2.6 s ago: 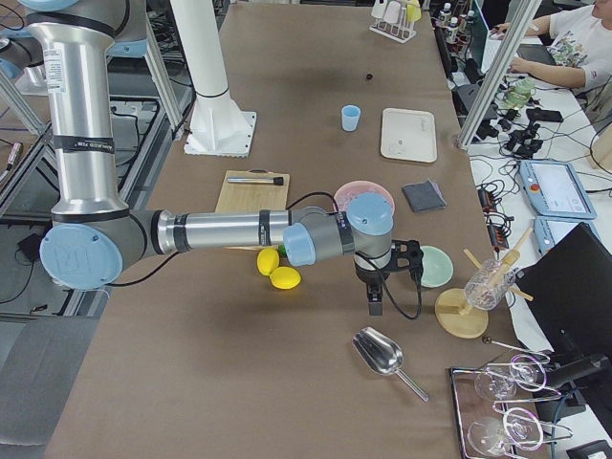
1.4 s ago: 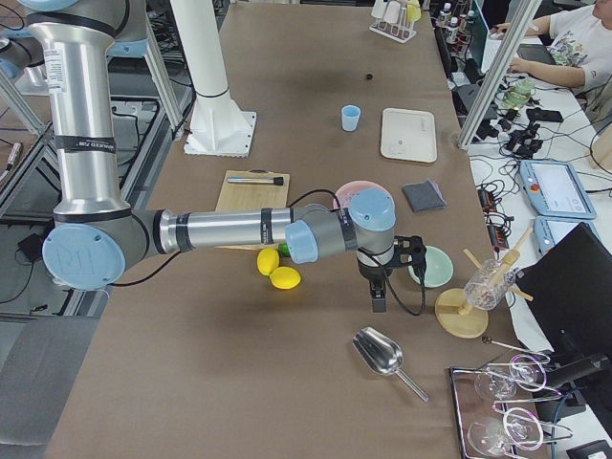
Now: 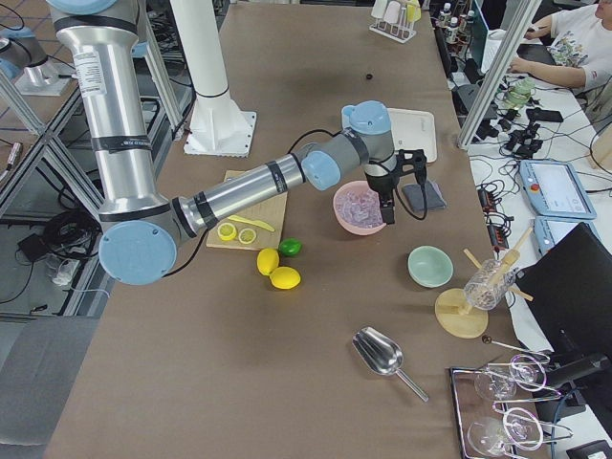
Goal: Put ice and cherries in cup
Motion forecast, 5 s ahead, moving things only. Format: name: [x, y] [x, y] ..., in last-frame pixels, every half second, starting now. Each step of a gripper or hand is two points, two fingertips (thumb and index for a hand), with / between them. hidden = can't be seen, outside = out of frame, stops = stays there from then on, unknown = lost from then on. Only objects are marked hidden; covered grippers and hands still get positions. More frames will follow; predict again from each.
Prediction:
clear ice cube: [356, 217] [356, 217] [356, 217] [356, 217] [356, 217] [356, 217] [356, 217] [356, 217] [359, 214] [371, 204] [382, 185]
hand on the right: [529, 31]/[521, 32] [537, 40]/[530, 44] [542, 46]/[535, 51] [540, 46]/[532, 51] [539, 47]/[530, 51] [538, 49]/[530, 53] [538, 50]/[530, 56] [539, 52]/[530, 58] [539, 52]/[531, 57] [539, 49]/[530, 54] [538, 48]/[530, 52]
robot's right gripper: [390, 197]/[391, 224] [377, 180]/[377, 201] [363, 186]/[362, 206] [360, 195]/[359, 212] [359, 200]/[359, 217] [358, 201]/[357, 217] [357, 205]/[357, 221] [355, 211]/[355, 221] [357, 209]/[356, 218] [368, 201]/[367, 210] [385, 174]/[385, 184]

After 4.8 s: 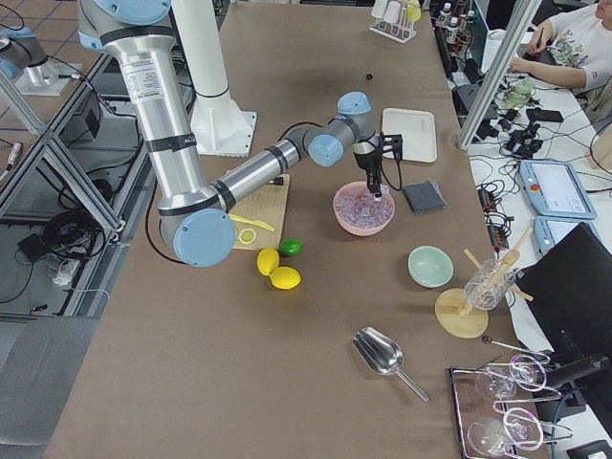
clear ice cube: [378, 198] [389, 164] [381, 136] [370, 109] [365, 99] [361, 98] [358, 98] [354, 106] [352, 112] hidden hidden
robot's left gripper: outside outside outside outside outside outside outside outside outside outside [392, 4]/[388, 12]
robot's right gripper: [379, 186]/[378, 196] [390, 152]/[391, 161] [382, 120]/[383, 129] [366, 100]/[368, 108] [355, 99]/[358, 107] [352, 97]/[355, 104] [353, 95]/[356, 103] [353, 100]/[356, 107] [348, 96]/[354, 110] [354, 103]/[361, 120] [366, 141]/[372, 161]

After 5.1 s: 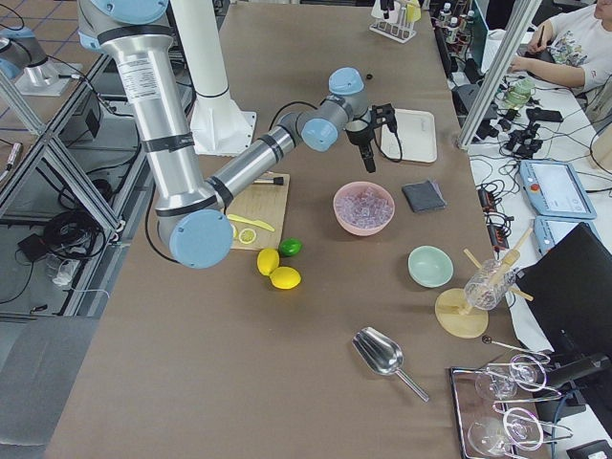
dark cherry: [369, 77] [369, 77] [369, 77] [369, 77] [369, 77] [369, 77] [369, 77] [372, 73] [374, 71] [367, 82] [360, 93]
hand on the left: [512, 62]/[507, 68] [512, 62]/[507, 68] [512, 62]/[507, 68] [512, 62]/[507, 68] [512, 62]/[507, 68] [522, 58]/[516, 62] [533, 53]/[526, 56] [540, 50]/[532, 53] stops
hand on the right: [538, 48]/[530, 52] [538, 48]/[530, 52] [538, 48]/[530, 51] [538, 47]/[530, 51] [538, 47]/[530, 51] [561, 33]/[557, 33] [586, 17]/[588, 13] [601, 8]/[606, 1] stops
robot's left gripper: [391, 10]/[386, 18] [381, 35]/[374, 42] [372, 56]/[364, 65] [372, 64]/[363, 72] [374, 66]/[365, 74] [372, 70]/[363, 77] [369, 73]/[362, 79] [369, 74]/[366, 76] [379, 64]/[377, 66] [379, 67]/[377, 68] [363, 92]/[362, 93]
robot's right gripper: [366, 150]/[372, 171] [358, 198]/[364, 220] [350, 212]/[355, 235] [351, 212]/[356, 236] [352, 212]/[357, 236] stops

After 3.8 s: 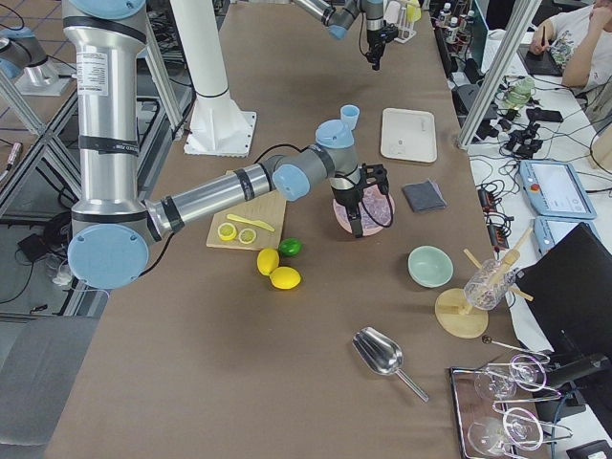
dark cherry: [376, 68] [369, 79] [362, 90] [357, 99] hidden hidden hidden hidden hidden hidden hidden
robot's left gripper: [375, 67]/[373, 69] [381, 63]/[379, 64] [368, 85]/[367, 86] [354, 102]/[353, 103] [353, 106]/[349, 109] [359, 96]/[349, 101] [380, 62]/[371, 68] [397, 18]/[390, 27] outside outside outside
robot's right gripper: [354, 213]/[359, 236] [354, 215]/[359, 237] [356, 214]/[361, 237] [356, 213]/[362, 235] [357, 214]/[362, 236] [357, 213]/[362, 236] [359, 211]/[364, 234] [368, 212]/[372, 238] [377, 227]/[384, 254] [378, 240]/[383, 269] [386, 238]/[392, 267]

